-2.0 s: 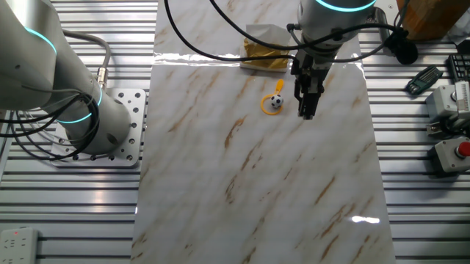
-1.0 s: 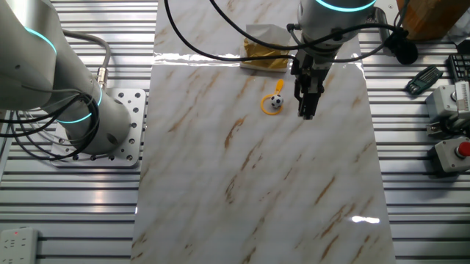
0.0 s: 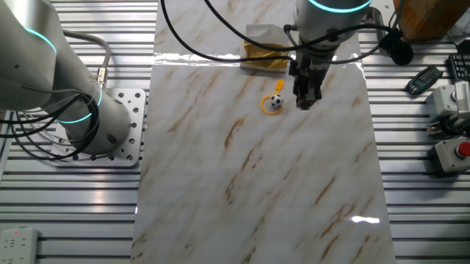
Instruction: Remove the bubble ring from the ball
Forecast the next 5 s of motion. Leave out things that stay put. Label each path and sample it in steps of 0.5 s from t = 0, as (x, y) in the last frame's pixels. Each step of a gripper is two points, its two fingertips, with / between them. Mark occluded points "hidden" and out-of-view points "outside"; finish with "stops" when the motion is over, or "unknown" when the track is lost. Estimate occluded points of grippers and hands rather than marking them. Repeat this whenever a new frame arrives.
gripper: (300, 91)/(301, 104) (299, 97)/(299, 98) (299, 97)/(299, 97) (299, 96)/(299, 96) (299, 92)/(299, 92) (292, 61)/(292, 61) (285, 55)/(285, 55) (278, 64)/(278, 64) (277, 72)/(277, 72) (277, 79)/(277, 79) (277, 80)/(277, 80)

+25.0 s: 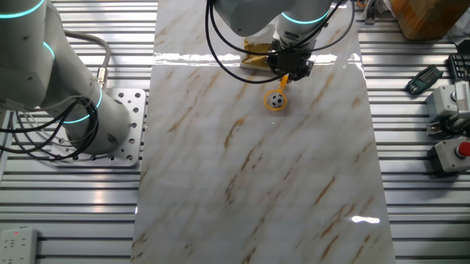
orange bubble ring: (278, 94) (278, 94) (279, 94) (281, 93) (280, 92) (280, 91) (279, 89) (282, 89) (283, 98) (287, 115) (283, 128)
gripper: (282, 80)/(287, 82) (283, 80)/(287, 82) (283, 80)/(288, 81) (284, 79)/(288, 80) (284, 78)/(288, 79) (283, 77)/(288, 78) (284, 75)/(288, 77) (287, 78)/(291, 79) (291, 88)/(295, 90) (295, 106)/(300, 109) (294, 110)/(299, 113)

